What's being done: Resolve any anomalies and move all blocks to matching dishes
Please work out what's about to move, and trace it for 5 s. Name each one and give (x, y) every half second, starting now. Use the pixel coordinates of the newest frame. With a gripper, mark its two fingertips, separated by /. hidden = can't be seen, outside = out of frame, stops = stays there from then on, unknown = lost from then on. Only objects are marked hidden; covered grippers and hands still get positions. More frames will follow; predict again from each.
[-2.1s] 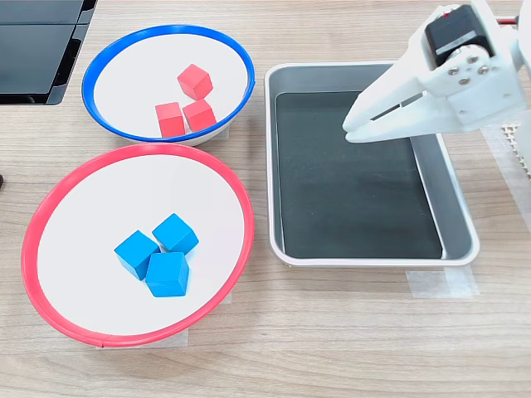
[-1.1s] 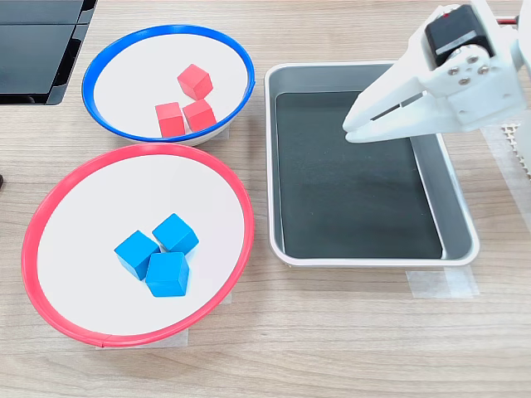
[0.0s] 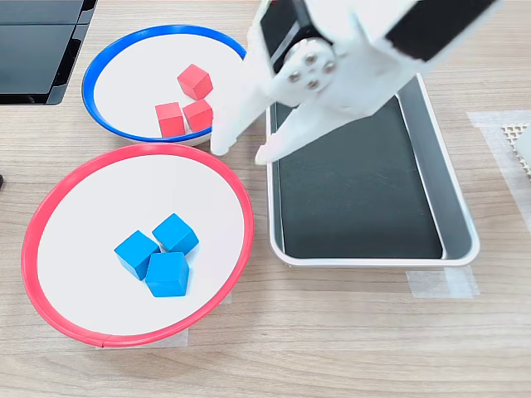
blue cube: (168, 274) (168, 274) (171, 272) (176, 269) (160, 135) (154, 64) (162, 86) (167, 98) (166, 95) stops
red cube: (199, 116) hidden hidden hidden hidden (198, 117) (196, 118) (185, 111) (162, 88) (138, 66) (139, 155)
gripper: (245, 160)/(222, 154) (183, 247)/(151, 244) (192, 274)/(155, 275) (188, 264)/(185, 264) (172, 100)/(169, 99) (158, 68)/(150, 65) (177, 94)/(151, 91) (183, 118)/(161, 120) (185, 131)/(179, 132) (149, 81)/(146, 81) (192, 203)/(187, 205)

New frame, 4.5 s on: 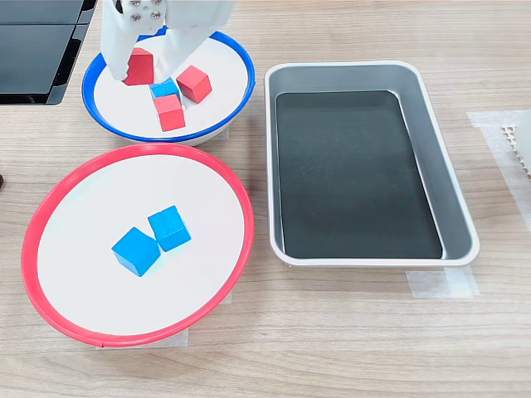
blue cube: (169, 228) (170, 229) (170, 230) (169, 229) (167, 227) (169, 227) (175, 229) (168, 164) (156, 81) (202, 52) (189, 109)
blue cube: (136, 251) (133, 249) (131, 247) (127, 245) (123, 243) (116, 232) (117, 231) (118, 231) stops
red cube: (138, 66) (139, 155) (140, 244) (139, 280) stops
gripper: (149, 81)/(146, 81) (192, 203)/(187, 205) (217, 238)/(188, 253) (211, 218)/(183, 232) (192, 232)/(163, 246) (189, 204)/(161, 215) (190, 219)/(170, 228) (195, 224)/(193, 226) (158, 112)/(155, 112) (212, 62)/(209, 63) (221, 72)/(201, 77)

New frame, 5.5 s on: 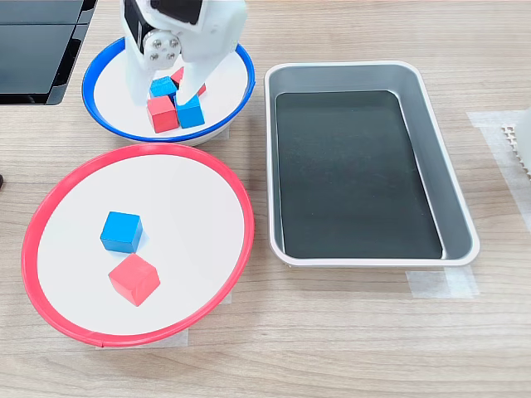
blue cube: (164, 91) (164, 91) (168, 93) (165, 93) (157, 90) (153, 88) hidden hidden hidden hidden hidden
blue cube: (189, 109) (189, 109) (190, 105) (185, 99) (182, 95) (185, 95) hidden hidden hidden hidden hidden
red cube: (162, 114) (160, 114) (162, 114) (163, 114) (159, 108) (148, 124) (142, 181) (150, 241) (151, 253) (152, 254) (156, 255)
red cube: (188, 83) hidden (188, 81) (184, 78) (178, 75) (177, 75) hidden (177, 75) hidden hidden hidden
gripper: (176, 105)/(155, 107) (167, 125)/(146, 128) (179, 127)/(153, 133) (183, 108)/(158, 112) (176, 111)/(158, 113) (134, 85)/(131, 85) (186, 182)/(183, 183) (191, 203)/(163, 213) (145, 194)/(109, 192) (140, 208)/(103, 205) (153, 232)/(117, 232)

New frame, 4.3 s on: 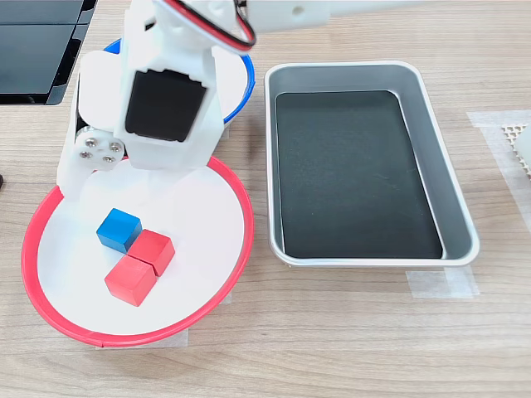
blue cube: hidden hidden hidden hidden hidden (153, 88) (153, 88) (153, 89) (153, 91) (153, 95) (157, 105)
blue cube: (119, 231) (124, 230) (130, 229) (138, 199) (148, 125) (158, 51) (171, 92) (179, 117) stops
gripper: (136, 200)/(99, 197) (146, 220)/(109, 219) (151, 234)/(117, 234) (153, 234)/(143, 234) (145, 139)/(140, 138) (165, 71)/(162, 70) (180, 88)/(155, 88) (200, 34)/(181, 35) (183, 54)/(168, 55) (178, 72)/(163, 73) (178, 86)/(162, 89)

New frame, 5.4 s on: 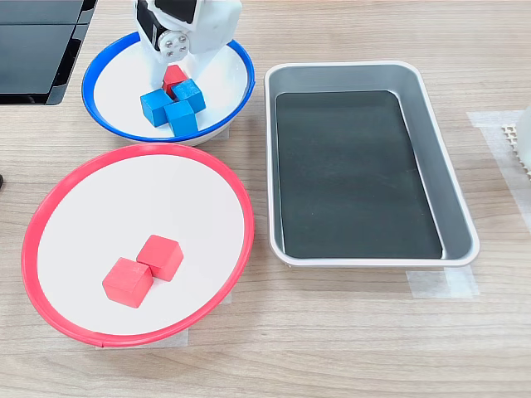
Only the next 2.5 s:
red cube: (175, 81) (119, 69) (123, 145) (128, 221) (129, 251) (129, 251)
gripper: (180, 88)/(178, 88) (127, 79)/(124, 79) (158, 183)/(145, 184) (124, 140)/(119, 138) (298, 80)/(298, 80) (354, 120)/(354, 120)

